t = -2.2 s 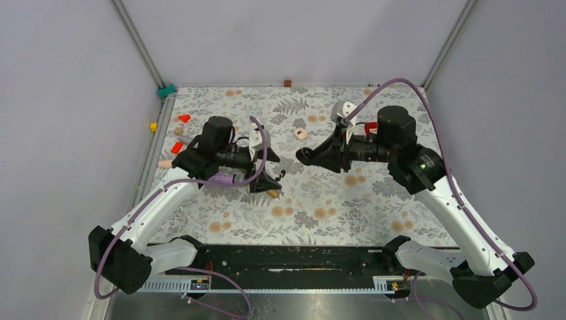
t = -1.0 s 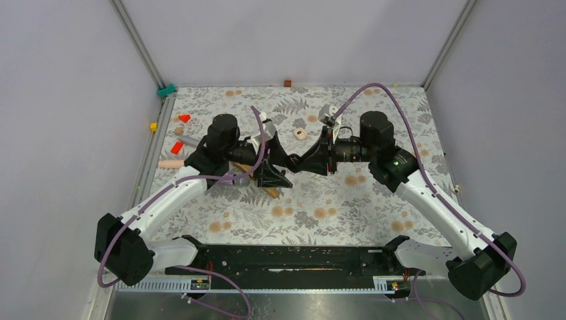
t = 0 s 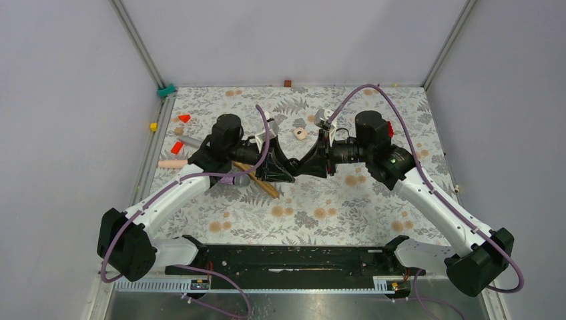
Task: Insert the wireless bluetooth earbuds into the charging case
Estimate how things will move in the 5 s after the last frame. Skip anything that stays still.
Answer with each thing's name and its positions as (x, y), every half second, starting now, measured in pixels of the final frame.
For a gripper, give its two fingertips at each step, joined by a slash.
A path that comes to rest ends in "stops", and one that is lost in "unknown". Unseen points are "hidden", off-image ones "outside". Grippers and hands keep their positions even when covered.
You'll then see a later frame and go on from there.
black charging case: (294, 164) (294, 166) (294, 168) (295, 169) (295, 169) (295, 170) (295, 170) (296, 170) (294, 169) (274, 167) (260, 174)
robot's left gripper: (297, 172)/(296, 179) (297, 174)/(297, 179) (298, 175)/(297, 180) (298, 177)/(297, 181) (298, 177)/(297, 182) (298, 177)/(297, 182) (298, 178)/(296, 182) (297, 178)/(296, 183) (297, 180)/(296, 185) (284, 175)/(283, 181) (256, 186)/(255, 192)
robot's right gripper: (297, 170)/(298, 164) (296, 171)/(297, 166) (296, 175)/(298, 164) (300, 173)/(304, 156) (302, 174)/(307, 154) (300, 172)/(305, 154) (298, 175)/(303, 156) (298, 174)/(305, 155) (306, 168)/(315, 146) (305, 141)/(321, 123) (290, 147)/(303, 141)

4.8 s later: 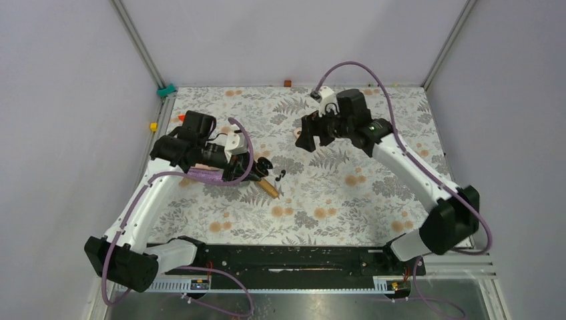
black charging case: (264, 165) (256, 185) (256, 187) (256, 185) (254, 184) (253, 184) (254, 183) (263, 174) (276, 160) (286, 150) (287, 154)
black earbud: (283, 172) (283, 172) (283, 172) (283, 172) (283, 173) (282, 174) (284, 163) (291, 155) (301, 152) (305, 150) (293, 154)
robot's left gripper: (263, 172)/(262, 178) (255, 191)/(253, 197) (255, 192)/(253, 198) (255, 192)/(254, 197) (253, 191)/(252, 196) (253, 190)/(252, 196) (253, 190)/(252, 196) (255, 170)/(255, 175) (283, 157)/(283, 161) (289, 162)/(288, 166) (290, 163)/(290, 167)
robot's right gripper: (297, 143)/(312, 133) (280, 154)/(293, 149) (277, 170)/(289, 167) (278, 171)/(288, 168) (279, 171)/(286, 169) (281, 173)/(284, 172) (280, 166)/(283, 164) (298, 135)/(301, 131) (318, 132)/(321, 128) (304, 147)/(306, 142) (294, 152)/(296, 148)

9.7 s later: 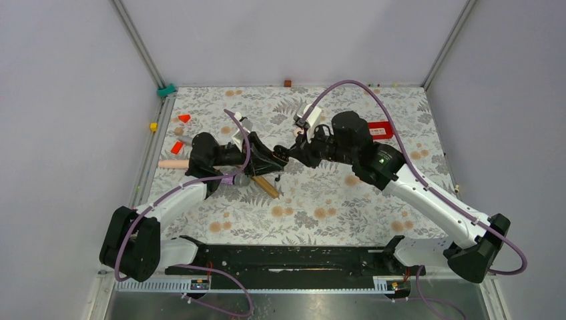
black charging case: (280, 153) (280, 153) (279, 151) (282, 156) (282, 156) (280, 154) (279, 155) (279, 157) (280, 159) (280, 162) (281, 166)
robot's left gripper: (284, 162)/(284, 166) (285, 162)/(284, 166) (282, 159)/(282, 163) (286, 166)/(286, 170) (286, 166)/(286, 170) (284, 162)/(284, 167) (283, 163)/(283, 168) (283, 165)/(282, 170) (283, 166)/(282, 171) (284, 174)/(283, 180) (285, 175)/(284, 180)
robot's right gripper: (288, 152)/(290, 148) (287, 153)/(289, 150) (287, 154)/(289, 150) (285, 157)/(287, 154) (286, 157)/(287, 154) (285, 154)/(287, 151) (284, 156)/(287, 151) (285, 161)/(291, 151) (293, 161)/(301, 146) (293, 170)/(297, 153) (292, 180)/(294, 164)

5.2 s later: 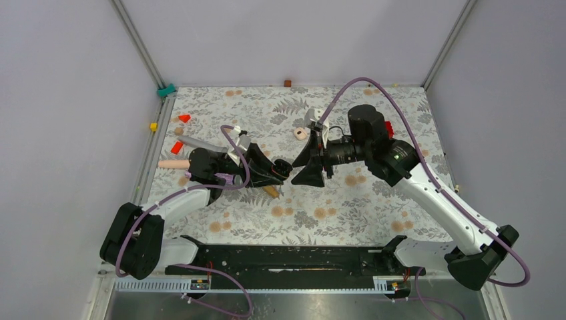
black charging case: (281, 167) (282, 168) (282, 168) (282, 168) (282, 168) (281, 169) (278, 165) (251, 149) (239, 152) stops
robot's left gripper: (286, 175)/(284, 181) (286, 176)/(285, 181) (286, 177)/(284, 182) (286, 177)/(285, 182) (286, 177)/(285, 182) (286, 177)/(285, 182) (282, 172)/(281, 178) (255, 155)/(255, 161) (242, 159)/(243, 165) stops
robot's right gripper: (291, 181)/(292, 165) (287, 178)/(289, 163) (286, 178)/(288, 163) (288, 180)/(290, 164) (286, 182)/(288, 167) (287, 184)/(288, 169) (296, 179)/(300, 153) (288, 157)/(303, 145) (278, 172)/(295, 167) (274, 179)/(293, 169) (277, 181)/(294, 169)

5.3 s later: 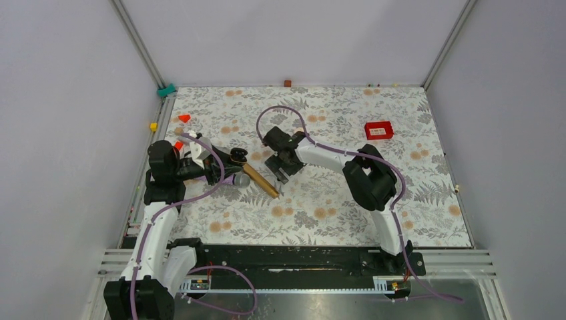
black earbud: (278, 179) (278, 179) (278, 179) hidden hidden (287, 169) stops
robot's right gripper: (288, 180)/(303, 165) (278, 179)/(295, 166) (278, 181)/(294, 169) (284, 175)/(299, 161) (290, 173)/(304, 157) (291, 165)/(307, 153) (283, 172)/(294, 167) (283, 169)/(293, 167) stops

